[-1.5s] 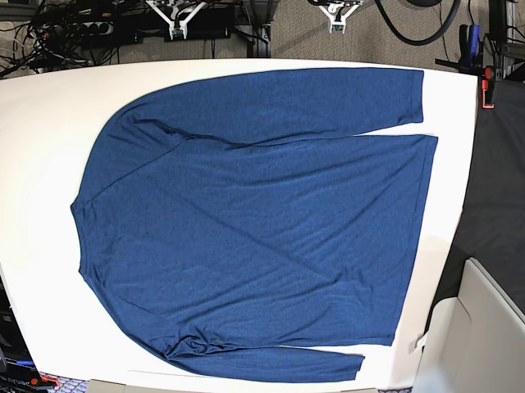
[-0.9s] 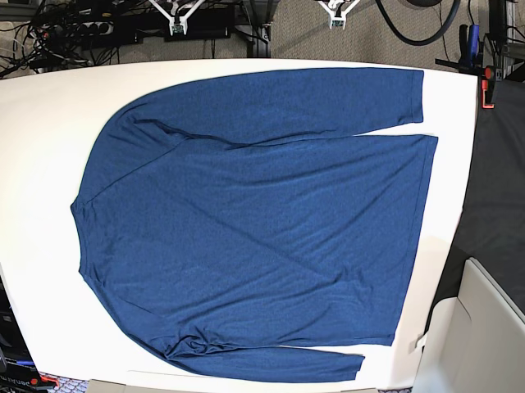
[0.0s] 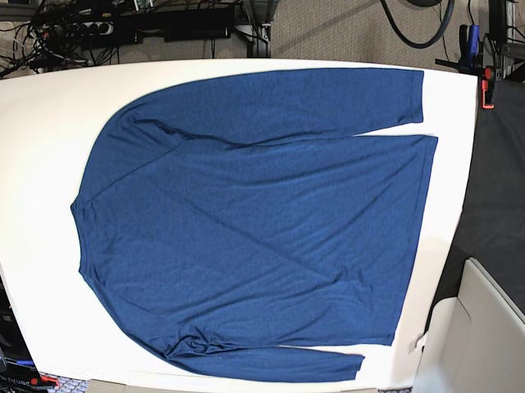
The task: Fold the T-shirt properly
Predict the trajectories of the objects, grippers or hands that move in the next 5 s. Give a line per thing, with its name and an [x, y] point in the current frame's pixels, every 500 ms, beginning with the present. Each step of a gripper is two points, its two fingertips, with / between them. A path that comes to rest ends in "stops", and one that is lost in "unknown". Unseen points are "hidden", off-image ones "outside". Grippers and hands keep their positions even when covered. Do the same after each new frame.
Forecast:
robot's left gripper: outside outside [391, 38]/[390, 38] [397, 84]/[391, 83] [440, 107]/[421, 111] [428, 96]/[410, 99] [416, 93]/[400, 96] [382, 92]/[380, 92] stops
robot's right gripper: outside outside [86, 43]/[84, 43] [80, 84]/[78, 84] [82, 107]/[64, 109] [80, 117]/[62, 119] [80, 118]/[62, 120] [85, 113]/[67, 114] [119, 122]/[100, 123] [108, 119]/[88, 110] [121, 142]/[108, 133]

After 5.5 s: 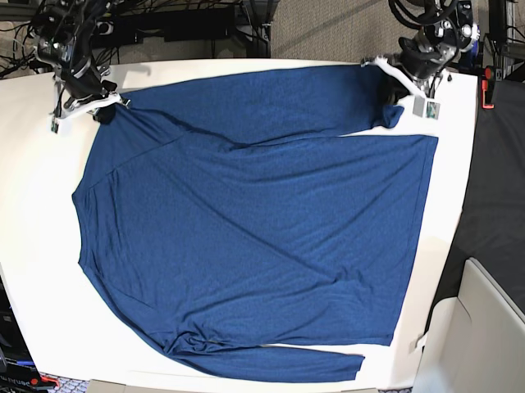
blue long-sleeve T-shirt: [252, 220] [250, 230] [248, 241] [248, 241] [248, 241] [249, 242] [250, 247] [250, 249] [250, 248] [250, 248] [249, 241]
robot's left gripper: [383, 100]/[381, 100] [411, 148]/[409, 148] [414, 192]/[412, 192] [412, 178]/[401, 180] [413, 174]/[399, 176] [412, 172]/[398, 174] [411, 169]/[398, 171] [410, 155]/[396, 157] [432, 140]/[414, 144] [419, 147]/[404, 152] [412, 135]/[411, 135]
robot's right gripper: [114, 117]/[114, 117] [77, 148]/[77, 148] [86, 167]/[86, 167] [101, 138]/[91, 135] [132, 145]/[118, 140] [143, 158]/[141, 157] [122, 203]/[120, 202] [128, 208]/[126, 207] [130, 202]/[128, 202] [130, 202]/[129, 201] [118, 182]/[117, 182]

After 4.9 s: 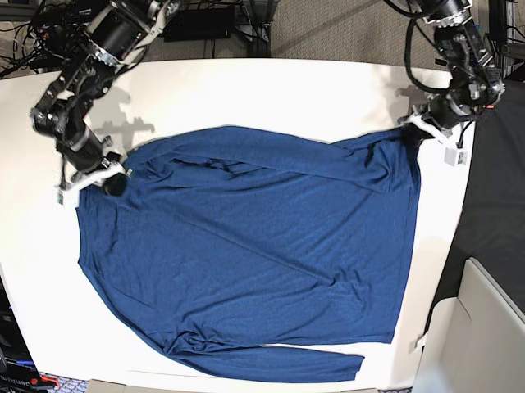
blue long-sleeve T-shirt: [249, 246] [245, 219] [244, 205] [243, 235] [244, 242] [244, 249] stops
robot's left gripper: [406, 139]/[406, 139] [422, 112]/[421, 112] [422, 96]/[422, 96] [424, 156]/[423, 156] [425, 185]/[424, 185] [425, 196]/[424, 196] [421, 186]/[419, 187] [434, 178]/[421, 180] stops
robot's right gripper: [125, 188]/[124, 187] [108, 141]/[107, 141] [97, 131]/[96, 131] [101, 189]/[100, 188] [116, 218]/[115, 217] [110, 232]/[109, 231] [109, 221]/[102, 213] [149, 206]/[136, 203] [204, 175]/[185, 193] [202, 147]/[190, 169] [203, 150]/[191, 170]

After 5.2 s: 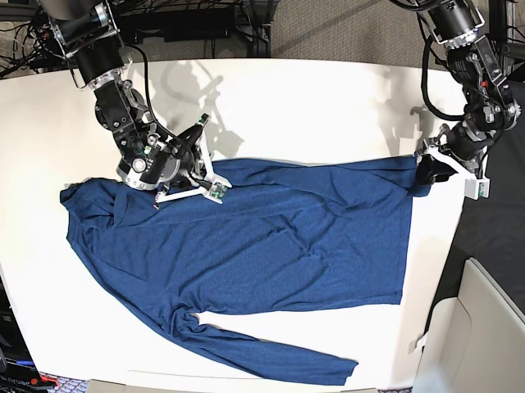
blue long-sleeve T-shirt: [244, 247] [245, 251] [245, 252] [245, 252] [245, 252] [245, 252] [245, 252] [245, 252] [245, 253] [243, 249] [237, 224]
robot's left gripper: [432, 178]/[419, 179] [432, 178]/[420, 180] [430, 177]/[418, 179] [433, 181]/[418, 182] [419, 178]/[403, 178] [415, 170]/[399, 171] [411, 179]/[398, 179] [358, 200]/[349, 196] [345, 194]/[338, 190] [347, 190]/[341, 187] [350, 151]/[344, 146]
robot's right gripper: [199, 160]/[197, 162] [198, 215]/[197, 217] [232, 259]/[231, 260] [216, 247]/[211, 254] [123, 221]/[106, 232] [61, 181]/[43, 186] [55, 183]/[37, 186] [109, 234]/[107, 236] [127, 209]/[127, 209] [124, 195]/[124, 196] [108, 155]/[108, 156]

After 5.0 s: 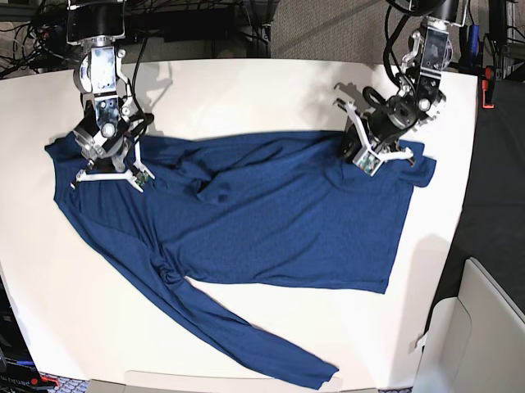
blue long-sleeve T-shirt: [237, 224] [243, 201] [243, 201] [243, 201] [240, 197] [240, 181] [226, 170] stops
robot's left gripper: [350, 151]/[344, 146] [350, 117]/[344, 111] [351, 120]/[345, 114] [351, 120]/[345, 115] [351, 115]/[345, 110] [363, 101]/[357, 95] [378, 130]/[371, 124] [401, 199]/[390, 193] [400, 229]/[376, 223] [388, 232]/[366, 231] [370, 228]/[368, 227]
robot's right gripper: [108, 155]/[108, 156] [87, 121]/[86, 122] [81, 152]/[81, 153] [104, 143]/[103, 144] [102, 121]/[101, 121] [91, 109]/[90, 110] [73, 107]/[72, 108] [86, 160]/[86, 160] [36, 173]/[36, 173] [30, 178]/[30, 178] [46, 189]/[46, 189]

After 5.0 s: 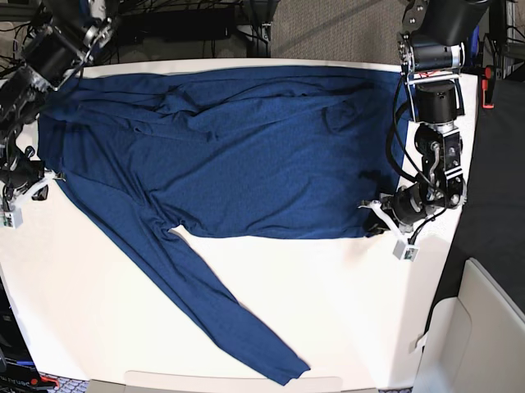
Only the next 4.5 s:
blue long-sleeve T-shirt: [226, 170] [226, 170] [226, 170] [226, 170] [226, 170] [225, 168] [222, 158] [219, 148] [217, 141] [215, 136]
robot's left gripper: [370, 228]/[368, 227] [373, 224]/[371, 223] [374, 220]/[372, 219] [374, 222]/[372, 221] [373, 222]/[371, 221] [373, 221]/[371, 221] [376, 225]/[374, 224] [389, 193]/[387, 192] [393, 158]/[390, 157] [396, 144]/[394, 143]
robot's right gripper: [46, 189]/[46, 189] [104, 238]/[104, 238] [111, 269]/[99, 267] [118, 237]/[102, 236] [132, 231]/[116, 230] [126, 224]/[124, 223] [123, 230]/[121, 230] [90, 174]/[89, 173] [73, 167]/[72, 166] [58, 158]/[57, 157]

